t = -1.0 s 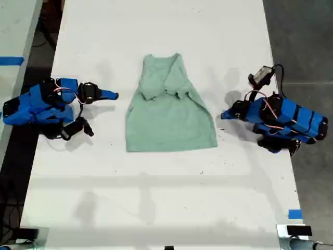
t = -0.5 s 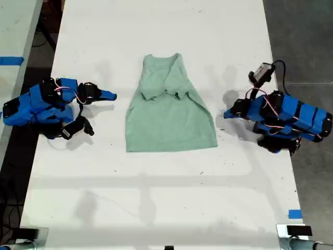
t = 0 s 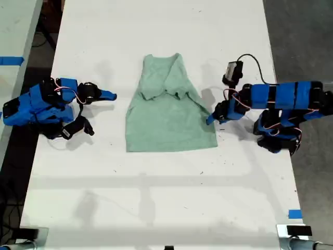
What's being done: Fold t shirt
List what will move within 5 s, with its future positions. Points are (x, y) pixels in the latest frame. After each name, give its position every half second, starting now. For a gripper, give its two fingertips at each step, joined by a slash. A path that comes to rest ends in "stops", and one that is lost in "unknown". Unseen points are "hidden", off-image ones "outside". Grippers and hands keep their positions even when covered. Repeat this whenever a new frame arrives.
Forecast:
mint green t-shirt: (169, 110) (176, 112) (168, 111) stops
robot's right gripper: (217, 120)/(225, 121) (216, 119)/(216, 119) (181, 123)/(182, 123) (175, 126)/(183, 124) (184, 109)/(192, 109) (214, 101)/(215, 101) (222, 114)/(223, 114) (222, 111)/(223, 112) stops

